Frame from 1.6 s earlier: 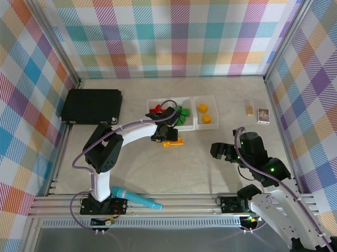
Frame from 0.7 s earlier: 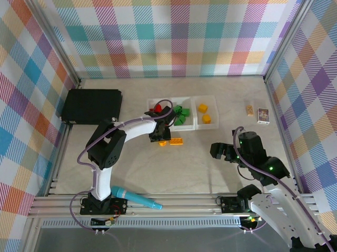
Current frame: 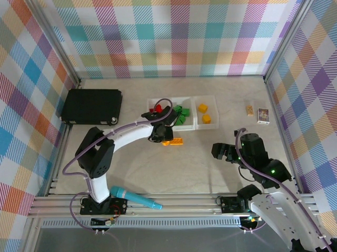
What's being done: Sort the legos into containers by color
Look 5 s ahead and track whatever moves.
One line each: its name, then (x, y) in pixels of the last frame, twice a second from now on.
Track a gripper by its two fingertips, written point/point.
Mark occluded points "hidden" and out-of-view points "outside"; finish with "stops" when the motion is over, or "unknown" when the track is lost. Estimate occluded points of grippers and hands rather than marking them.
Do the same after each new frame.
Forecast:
small orange-yellow lego brick: (166, 142) hidden hidden (206, 113) stops
robot's left gripper: (161, 138)/(169, 137) (191, 107)/(198, 106) (203, 108)/(210, 107) (200, 106)/(217, 106) (184, 97)/(204, 99) (129, 126)/(148, 125) (105, 145)/(125, 139) (100, 151)/(120, 144) (99, 153)/(119, 145) stops
robot's right gripper: (214, 147)/(233, 149) (217, 146)/(236, 148) (218, 147)/(237, 149) (219, 147)/(238, 149) (206, 144)/(224, 144) (188, 142)/(199, 129) (178, 156)/(180, 138) (175, 149)/(175, 133) (174, 148)/(174, 137) (174, 148)/(174, 139) (174, 147)/(174, 142)

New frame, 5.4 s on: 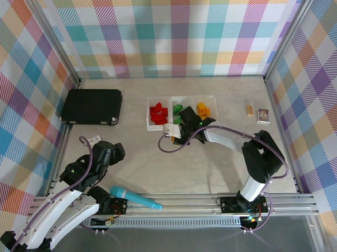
long orange-yellow lego brick: (176, 139) (190, 108) (201, 99) (203, 106) (207, 107) stops
robot's left gripper: (98, 155)/(118, 147) (98, 156)/(118, 148) (99, 156)/(119, 148) (99, 156)/(119, 148) (100, 155)/(120, 148) (99, 140)/(120, 135) (98, 139)/(119, 134) (94, 140)/(115, 135) (96, 139)/(116, 135) (100, 129)/(118, 125) (102, 126)/(120, 123)
robot's right gripper: (174, 141)/(174, 136) (184, 112)/(187, 106) (196, 100)/(199, 97) (199, 104)/(205, 100) (200, 101)/(214, 93) (219, 96)/(239, 92) (232, 126)/(251, 129) (223, 125)/(240, 126) (221, 122)/(238, 122) stops

